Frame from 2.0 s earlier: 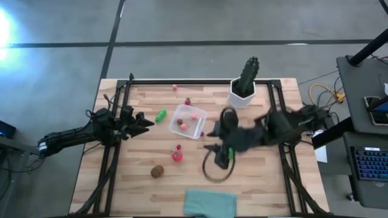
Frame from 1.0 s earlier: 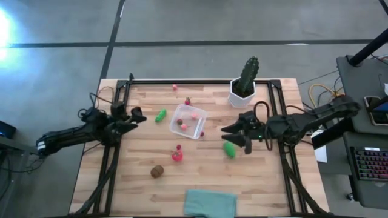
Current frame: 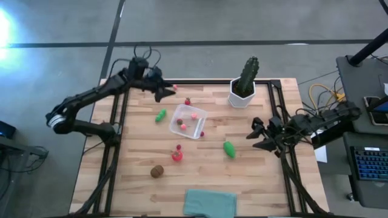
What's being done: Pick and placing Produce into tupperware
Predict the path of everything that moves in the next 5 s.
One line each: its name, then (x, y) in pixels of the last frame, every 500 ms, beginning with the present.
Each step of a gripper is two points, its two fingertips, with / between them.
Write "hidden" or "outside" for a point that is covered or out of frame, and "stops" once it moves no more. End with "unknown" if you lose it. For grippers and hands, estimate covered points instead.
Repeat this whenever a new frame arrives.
robot's left gripper: (172, 84)/(174, 91) (168, 81)/(167, 90) (172, 76)/(172, 85) (176, 72)/(176, 81) (177, 74)/(179, 83) (176, 71)/(179, 80) (169, 81)/(173, 88) (172, 80)/(178, 85) (172, 79)/(178, 83) (174, 81)/(178, 84) (174, 84)/(179, 87)
robot's right gripper: (253, 146)/(247, 138) (253, 141)/(248, 134) (263, 139)/(257, 131) (261, 136)/(256, 128) stops

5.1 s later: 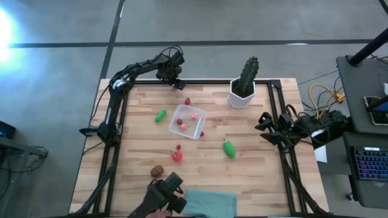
small pink fruit: (175, 87) (175, 88) hidden hidden hidden (189, 121) (188, 126) stops
robot's left gripper: (173, 84)/(178, 87) (175, 84)/(178, 86) (174, 86)/(176, 87) (184, 91)/(184, 94) (186, 109)/(186, 113) (186, 103)/(188, 110) (184, 85)/(190, 90) (184, 93)/(191, 97) (186, 97)/(193, 101) (186, 99)/(193, 103) (188, 99)/(191, 102)
robot's right gripper: (260, 135)/(255, 128) (260, 135)/(255, 128) (260, 135)/(255, 128) (260, 135)/(255, 128) (259, 137)/(253, 131) (259, 137)/(253, 131) (258, 136)/(253, 130) (261, 141)/(255, 136) stops

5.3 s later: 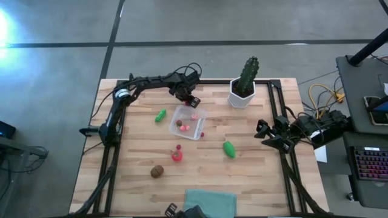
red strawberry: (187, 102) hidden hidden hidden (184, 121) (184, 121) (184, 121) (184, 121) (184, 121) (184, 121) hidden
green pea pod: (161, 116) (161, 116) (161, 116) (161, 116) (161, 116) (161, 116) (161, 116) (161, 116) (162, 114) (171, 106) (190, 119)
robot's left gripper: (188, 99)/(192, 101) (185, 91)/(188, 94) (182, 117)/(183, 122) (186, 110)/(189, 116) (169, 104)/(174, 111) (158, 106)/(165, 111) (159, 113)/(165, 117) (162, 112)/(167, 115) (165, 111)/(168, 113) (171, 98)/(174, 100) (189, 114)/(192, 118)

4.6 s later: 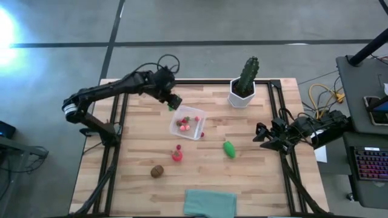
clear plastic container: (187, 123) (187, 123) (187, 123) (187, 123) (182, 122) (180, 122) (176, 121) stops
small pink fruit: (187, 127) (187, 127) hidden hidden hidden (177, 122) (175, 121) stops
red strawberry: (184, 121) hidden hidden (182, 119) (178, 117) (176, 115) (172, 114) stops
green pea pod: (173, 104) (192, 121) (196, 130) (195, 131) (190, 130) (187, 130) (183, 128) stops
dark red grape: (202, 134) (202, 134) (202, 134) (202, 134) hidden hidden hidden hidden (189, 133) stops
small pink fruit: (196, 119) (196, 119) (196, 119) hidden hidden hidden hidden hidden hidden (179, 114) (179, 114)
small pink fruit: (182, 128) (182, 128) hidden (181, 130) (177, 130) (175, 130) (171, 128) stops
small brown fruit: (179, 123) (179, 123) (179, 123) (178, 123) (174, 121) (172, 121) (169, 119) (169, 119) (167, 119) hidden (167, 119)
robot's left gripper: (174, 99)/(177, 101) (189, 115)/(193, 119) (192, 122)/(192, 130) (208, 116)/(205, 125) (210, 126)/(207, 134) (203, 125)/(200, 133) (196, 126)/(193, 133) (197, 125)/(193, 132) (194, 114)/(193, 123) (174, 98)/(175, 106) (159, 111)/(160, 118)
robot's right gripper: (260, 146)/(253, 141) (260, 146)/(253, 141) (261, 149)/(254, 144) (260, 149)/(253, 145) (260, 149)/(253, 145) (260, 150)/(253, 146) (259, 150)/(253, 146) (259, 151)/(253, 146) (259, 146)/(252, 142) (240, 143)/(239, 137) (218, 147)/(219, 140)

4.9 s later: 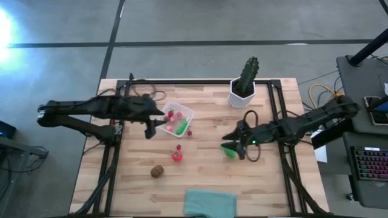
robot's left gripper: (162, 112)/(163, 119) (148, 110)/(148, 116) (136, 106)/(135, 113) (133, 102)/(132, 109) (135, 102)/(136, 108) (138, 102)/(139, 107) (139, 102)/(140, 108) stops
robot's right gripper: (221, 145)/(222, 139) (204, 151)/(207, 145) (198, 142)/(203, 136) (199, 143)/(203, 136) (193, 138)/(195, 131) (189, 138)/(191, 131) (187, 134)/(190, 128) (188, 134)/(192, 128) (189, 133)/(191, 129) (189, 132)/(190, 129) (197, 132)/(199, 129)

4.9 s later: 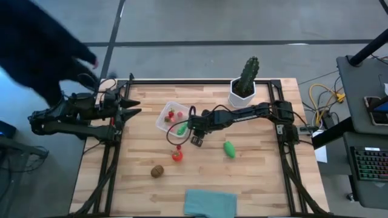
green oval gourd: (229, 150) (229, 150) (229, 150) (229, 150) (229, 150) (229, 150) (229, 151) (229, 154) (229, 154) (228, 155) (215, 144)
robot's right gripper: (195, 132)/(196, 128) (196, 125)/(198, 122) (178, 117)/(181, 114) (177, 125)/(180, 118) (207, 136)/(212, 128) (225, 147)/(234, 141) (223, 150)/(233, 144) (223, 153)/(232, 146) (223, 156)/(232, 149) (226, 157)/(233, 150) (212, 153)/(219, 147)

